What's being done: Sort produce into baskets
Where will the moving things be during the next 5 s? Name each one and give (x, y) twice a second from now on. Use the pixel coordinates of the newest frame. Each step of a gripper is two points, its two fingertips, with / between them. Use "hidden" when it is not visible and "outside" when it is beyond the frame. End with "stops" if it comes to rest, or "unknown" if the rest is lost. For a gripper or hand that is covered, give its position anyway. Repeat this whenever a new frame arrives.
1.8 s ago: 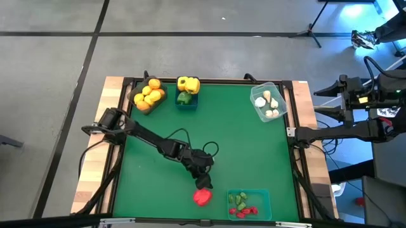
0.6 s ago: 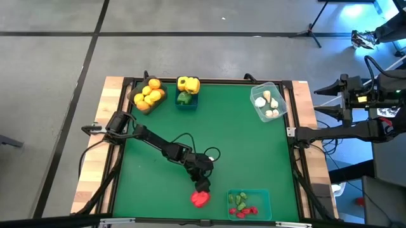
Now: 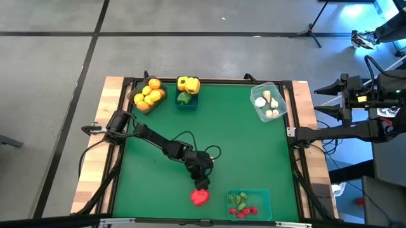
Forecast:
red bell pepper: (200, 196) (204, 191) (198, 147) (189, 99) (189, 91) (190, 95) (191, 99) stops
robot's left gripper: (207, 187)/(207, 188) (210, 182)/(210, 182) (206, 145)/(207, 145) (184, 78)/(185, 78) (192, 87)/(193, 87) (194, 90)/(194, 91) (191, 90)/(192, 91) (187, 91)/(194, 95) (184, 86)/(192, 91) (204, 108)/(208, 115) (208, 135)/(214, 144)

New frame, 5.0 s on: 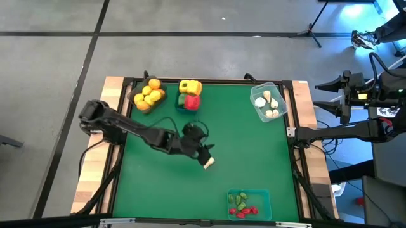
white garlic bulb: (209, 162) (209, 162) (209, 162) (209, 161) (211, 157) (217, 136) (222, 99) (225, 94) stops
robot's left gripper: (208, 135)/(214, 144) (207, 154)/(214, 162) (204, 160)/(211, 167) (204, 162)/(209, 166) (206, 164)/(208, 166) (216, 137)/(217, 138) (223, 95)/(224, 97) (225, 97)/(226, 99) (226, 99)/(227, 102) stops
robot's right gripper: (311, 103)/(313, 88) (311, 103)/(313, 88) (311, 103)/(313, 88) (311, 103)/(313, 88) (311, 103)/(313, 88) (304, 102)/(306, 88) (270, 102)/(270, 86) (235, 111)/(231, 96) (224, 104)/(222, 90) (224, 103)/(221, 91) (223, 101)/(222, 94)

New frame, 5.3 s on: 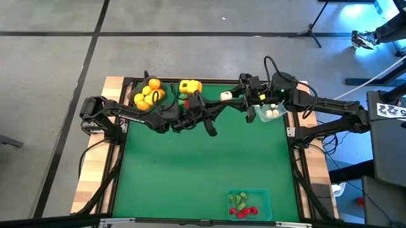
white garlic bulb: (226, 96) (228, 92) (258, 68) (261, 77) (264, 85) (267, 94) (268, 100) (268, 105) stops
robot's left gripper: (227, 101)/(228, 103) (226, 105)/(230, 113) (215, 97)/(220, 106) (203, 93)/(208, 102) (200, 92)/(205, 100) (199, 91)/(205, 99) (200, 91)/(205, 98) (180, 81)/(184, 89) (154, 84)/(156, 94) (154, 103)/(153, 112) (159, 112)/(159, 120)
robot's right gripper: (223, 100)/(222, 95) (223, 96)/(223, 90) (250, 72)/(253, 68) (268, 80)/(273, 77) (265, 94)/(270, 92) (264, 97)/(268, 95) (261, 96)/(271, 93) (273, 83)/(280, 74) (286, 106)/(287, 91) (273, 113)/(272, 101) (266, 108)/(265, 99)

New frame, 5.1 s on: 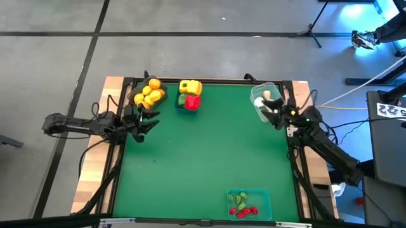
robot's left gripper: (160, 113)/(160, 121) (162, 113)/(163, 120) (163, 116)/(163, 124) (164, 121)/(165, 127) stops
robot's right gripper: (263, 110)/(263, 101) (257, 126)/(255, 116) (252, 135)/(253, 124) (250, 139)/(251, 127) stops

